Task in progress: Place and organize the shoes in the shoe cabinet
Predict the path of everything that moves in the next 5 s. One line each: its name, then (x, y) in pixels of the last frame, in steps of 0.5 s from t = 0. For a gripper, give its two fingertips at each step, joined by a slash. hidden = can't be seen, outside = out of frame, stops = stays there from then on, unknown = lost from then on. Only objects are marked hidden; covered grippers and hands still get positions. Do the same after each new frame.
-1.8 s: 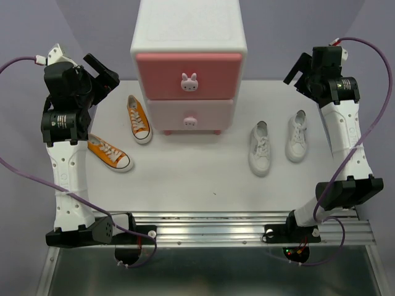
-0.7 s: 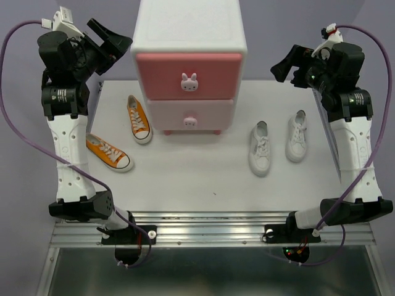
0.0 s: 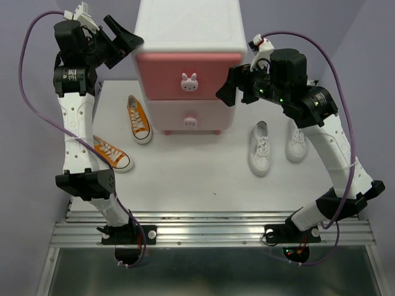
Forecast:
dark pink drawer with bunny knob: (189, 76) (189, 76) (189, 76) (189, 76) (189, 76) (191, 77) (192, 82) (192, 93) (194, 102) (200, 109) (200, 112)
robot's left gripper: (128, 51)/(143, 39) (135, 50)/(149, 39) (136, 50)/(150, 39) (136, 50)/(150, 39) (136, 50)/(150, 39) (137, 50)/(152, 39) stops
robot's right gripper: (215, 94)/(236, 87) (181, 98)/(205, 88) (178, 84)/(205, 80) (176, 79)/(202, 78) (182, 77)/(197, 78) (184, 82)/(199, 82) (181, 95)/(197, 96) (180, 121)/(196, 121) (183, 140)/(200, 140) (195, 155)/(211, 152) (196, 161)/(212, 157)

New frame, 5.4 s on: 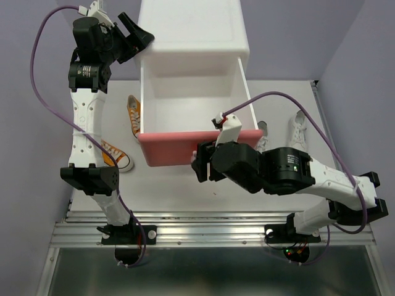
white sneaker: (260, 149) (260, 149) (260, 149) (260, 149) (260, 149) (260, 149) (260, 149) (260, 149) (260, 145) (286, 65) (284, 13)
robot's right gripper: (190, 166)/(208, 159) (181, 182)/(201, 163) (168, 109)/(197, 94) (245, 25)/(271, 35) (276, 65)/(298, 76) (258, 124)/(279, 129) (253, 138)/(272, 141) (253, 141)/(266, 142) (263, 138)/(264, 138) (289, 54)/(290, 54) outside

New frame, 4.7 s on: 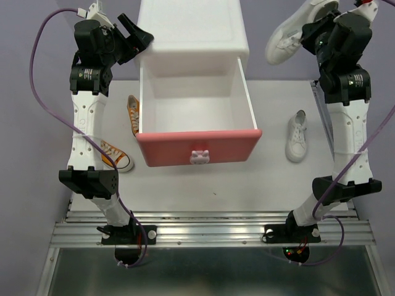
white sneaker: (299, 28) (275, 2) (208, 29) (174, 72) (173, 94) (170, 101) (169, 103) stops
robot's right gripper: (306, 25)/(307, 26) outside (219, 13)/(219, 14) (178, 67)/(179, 67) (175, 91)/(177, 90) (170, 101)/(172, 101) (169, 101)/(171, 100) (165, 98)/(168, 97) (165, 95)/(167, 94) (167, 94)/(171, 93) (159, 93)/(172, 88)

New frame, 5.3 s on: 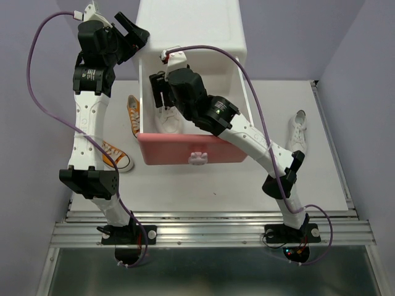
white sneaker: (297, 137) (297, 137) (297, 137) (297, 137) (297, 137) (297, 137) (297, 137) (298, 133) (306, 98) (295, 30) (235, 18)
robot's right gripper: (154, 89)/(173, 82) (157, 59)/(185, 51) (272, 14)/(302, 23) (308, 84)/(330, 93) (300, 116)/(319, 126) (291, 129)/(309, 137) (295, 129)/(306, 134) (298, 132)/(300, 133) (310, 99)/(312, 100) (317, 21)/(318, 22) (225, 7)/(225, 7)

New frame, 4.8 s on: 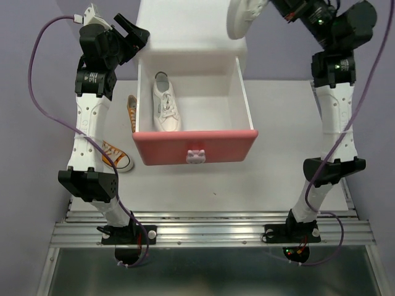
white sneaker: (248, 3) (209, 49) (183, 89) (187, 99) (195, 99) (194, 99) (194, 100) (193, 101) stops
robot's right gripper: outside (198, 41)/(199, 41) (191, 89)/(192, 89) (193, 102)/(196, 102) (197, 97)/(200, 96) (194, 96)/(196, 96) (193, 97)/(196, 97) (191, 98)/(194, 98) (189, 97)/(192, 97) (187, 96)/(190, 96) (178, 94)/(187, 94)

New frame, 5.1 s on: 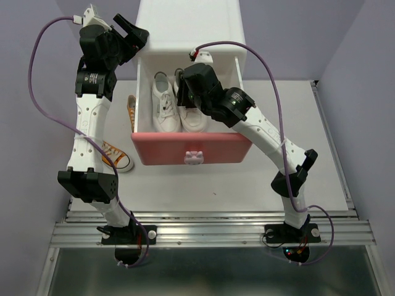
dark pink drawer with bunny knob: (192, 112) (192, 112) (192, 112) (192, 112) (192, 112) (192, 112) (192, 110) (191, 100) (190, 85) (189, 76) (189, 76)
white sneaker: (165, 104) (165, 104) (165, 104) (165, 104) (165, 104) (165, 104) (166, 101) (167, 86) (167, 70) hidden hidden
white sneaker: (191, 102) (191, 102) (191, 102) (191, 102) (190, 102) (189, 102) (189, 99) (189, 84) (189, 68) hidden hidden
robot's right gripper: (177, 94)/(187, 94) (176, 92)/(195, 91) (172, 69)/(198, 66) (155, 109)/(165, 88) (144, 149)/(142, 122) (136, 180)/(133, 144) (148, 187)/(148, 154) (154, 158)/(162, 129) (150, 111)/(165, 87) (150, 94)/(167, 75) (144, 92)/(160, 72)

